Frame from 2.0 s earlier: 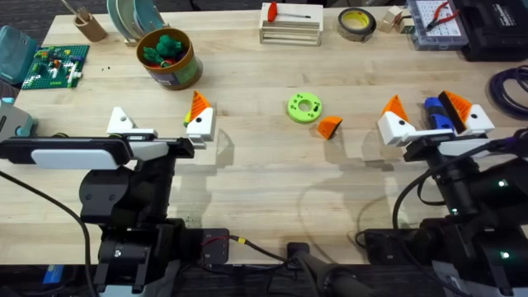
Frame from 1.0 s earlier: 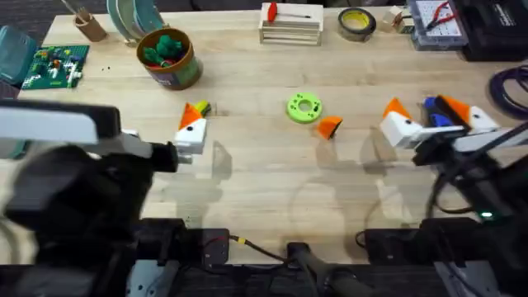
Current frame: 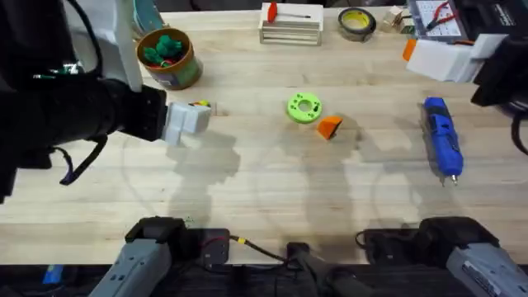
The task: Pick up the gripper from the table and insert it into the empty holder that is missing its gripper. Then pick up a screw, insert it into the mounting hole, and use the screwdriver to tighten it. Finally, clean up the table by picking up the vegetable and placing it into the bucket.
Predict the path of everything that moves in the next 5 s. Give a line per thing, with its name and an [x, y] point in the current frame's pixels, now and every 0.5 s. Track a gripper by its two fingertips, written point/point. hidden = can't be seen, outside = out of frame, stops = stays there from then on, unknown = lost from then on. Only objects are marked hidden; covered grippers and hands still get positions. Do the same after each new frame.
left gripper: [140, 89]/[201, 104] [162, 98]/[210, 122] [168, 101]/[209, 120] [149, 85]/[204, 102] [131, 57]/[221, 83] [119, 35]/[237, 69] [136, 42]/[249, 80] [110, 9]/[247, 17] [129, 19]/[249, 38] [148, 59]/[252, 90] [173, 84]/[260, 113]
right gripper: [406, 50]/[455, 40] [405, 50]/[455, 41] [405, 50]/[455, 41] [405, 50]/[455, 41] [405, 51]/[454, 43] [402, 62]/[450, 54] [392, 112]/[432, 107] [387, 148]/[425, 144] [387, 155]/[424, 151] stops

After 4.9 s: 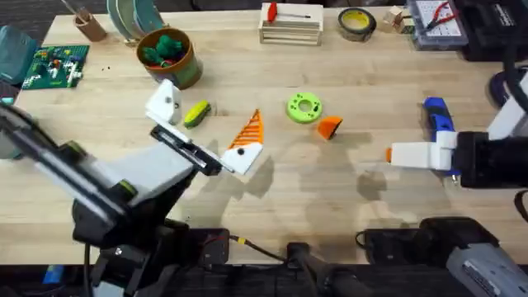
left gripper: [168, 80]/[258, 109] [194, 101]/[266, 129] [194, 101]/[266, 129] [194, 101]/[266, 129] [220, 109]/[284, 157] [237, 120]/[291, 181] [242, 123]/[293, 188] stops
right gripper: [387, 155]/[424, 151] [387, 155]/[424, 151] [387, 155]/[424, 151] [387, 155]/[424, 151] [388, 153]/[425, 148] [379, 129]/[416, 127] [344, 135]/[377, 131] [321, 135]/[349, 128] [319, 134]/[342, 127] [321, 133]/[337, 127] [324, 123]/[336, 120]

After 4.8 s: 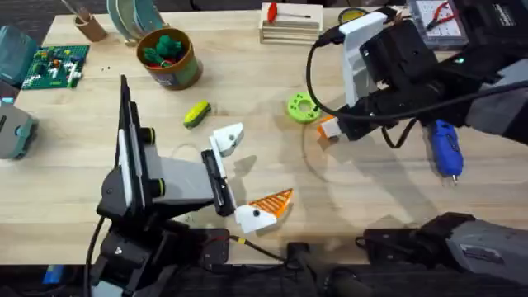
orange gripper finger: [329, 127] [333, 106] [324, 93] [306, 85] [292, 112] [277, 139] [270, 154] [267, 155] [262, 150] [255, 143] [251, 139]
right gripper: [323, 132]/[335, 128] [327, 110]/[337, 108] [321, 94]/[329, 96] [308, 82]/[314, 87] [295, 107]/[300, 114] [282, 133]/[287, 140] [275, 145]/[281, 154] [272, 146]/[279, 155] [267, 141]/[274, 150] [260, 134]/[266, 144] [257, 129]/[263, 141]

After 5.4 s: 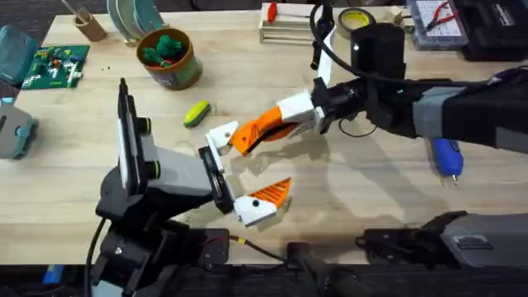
orange gripper finger: [249, 137] [240, 133] [230, 129] [220, 125] [218, 125] [224, 132] [235, 137] [241, 138] [241, 138] [243, 139] [246, 142]
left gripper: [238, 121]/[290, 177] [230, 117]/[286, 168] [222, 114]/[282, 158] [214, 110]/[278, 148] [212, 110]/[277, 146] [223, 114]/[284, 159] [249, 125]/[289, 173] [264, 131]/[291, 176] [266, 132]/[291, 177] [269, 135]/[292, 180] [272, 140]/[293, 188]
right gripper: [254, 125]/[262, 139] [241, 122]/[249, 135] [228, 119]/[236, 131] [215, 116]/[223, 127] [213, 118]/[221, 128] [215, 131]/[224, 139] [225, 132]/[237, 141] [247, 114]/[263, 124] [276, 91]/[294, 103] [295, 86]/[313, 96] [298, 108]/[315, 110]

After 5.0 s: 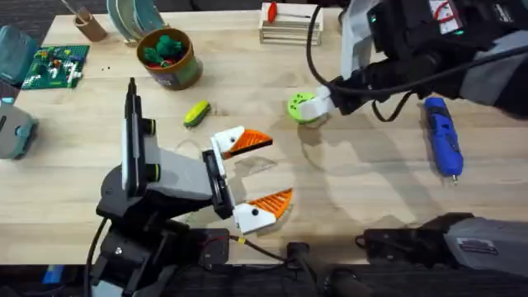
right gripper: [298, 108]/[315, 110] [299, 113]/[314, 109] [298, 112]/[312, 108] [299, 112]/[312, 107] [304, 113]/[313, 108] [298, 110]/[308, 105] stops

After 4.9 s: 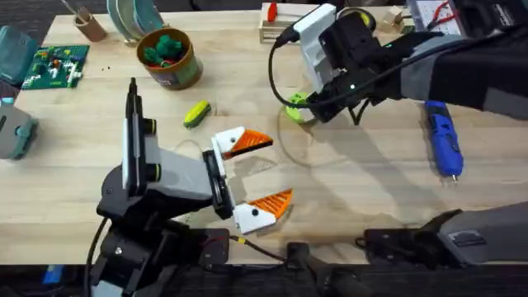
small black screw: hidden hidden hidden hidden hidden [233, 108] [231, 120] [229, 129] [228, 131] stops
right gripper: [299, 107]/[304, 104] [300, 105]/[304, 103] [300, 103]/[304, 101] [303, 83]/[307, 81] [283, 82]/[287, 79] [230, 111]/[232, 106] [229, 122]/[230, 117] [226, 131]/[228, 127] [225, 134]/[227, 130] stops

